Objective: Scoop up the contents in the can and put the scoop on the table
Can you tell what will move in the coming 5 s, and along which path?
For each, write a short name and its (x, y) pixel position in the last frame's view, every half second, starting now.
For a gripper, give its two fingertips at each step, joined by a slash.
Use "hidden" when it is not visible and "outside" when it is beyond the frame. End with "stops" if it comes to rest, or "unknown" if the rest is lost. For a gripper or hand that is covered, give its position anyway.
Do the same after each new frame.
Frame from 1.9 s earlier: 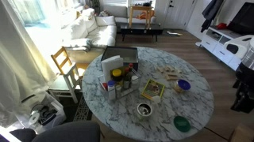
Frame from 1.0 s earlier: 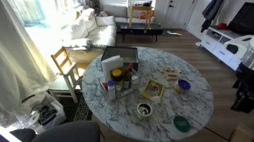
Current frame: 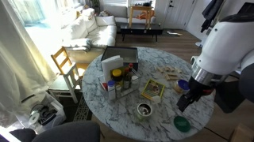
gripper: (195, 100)/(182, 109) (191, 101)/(178, 109) (175, 103)/(162, 108) (170, 102)/(158, 107) (170, 101)/(159, 106) (167, 103)/(157, 108) (161, 106)/(156, 109) (160, 105)/(155, 108) (159, 105)/(158, 105) (163, 104)/(163, 104) (163, 109)/(163, 110)

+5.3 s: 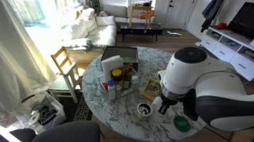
translucent white scoop: (158, 103) (154, 106) (149, 107) (145, 108) hidden hidden hidden hidden hidden hidden hidden
gripper: (164, 108)/(163, 109) (160, 112)/(159, 113) (156, 106)/(156, 108) (154, 106)/(154, 107) (152, 105)/(152, 106) (153, 103)/(153, 105) (153, 104)/(153, 105) (155, 105)/(155, 106) stops

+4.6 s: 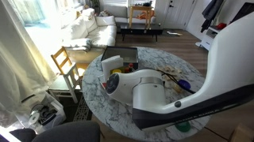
gripper: (154, 105)/(154, 106) (154, 106)/(153, 107) (155, 107)/(155, 108) (155, 107)/(154, 108) (154, 107)/(153, 108) (154, 108)/(153, 109) (153, 110)/(152, 111) (152, 110)/(152, 111) (151, 111)/(151, 112) (150, 113)/(150, 114) (149, 114)/(148, 115)

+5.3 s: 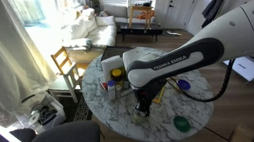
translucent white scoop: (140, 112) (140, 111) (140, 108) (140, 106) (141, 104) (147, 102) (156, 102) (164, 102) (164, 102) (164, 113) (157, 112)
gripper: (149, 114)/(148, 115) (148, 114)/(147, 114) (147, 112)/(147, 113) (147, 111)/(147, 111) (147, 110)/(147, 110) (152, 105)/(151, 105) (153, 106)/(153, 107) (173, 107)/(173, 107) (173, 107)/(173, 107) (173, 118)/(173, 117) (164, 117)/(164, 116)

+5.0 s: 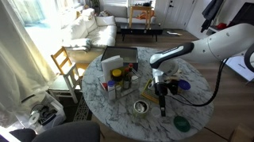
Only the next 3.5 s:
gripper: (164, 117)/(164, 116) (159, 115)/(159, 115) (159, 115)/(158, 114) (159, 111)/(156, 108) (158, 102)/(156, 99) (158, 91)/(158, 91) (155, 87)/(156, 91) (157, 83)/(159, 89)

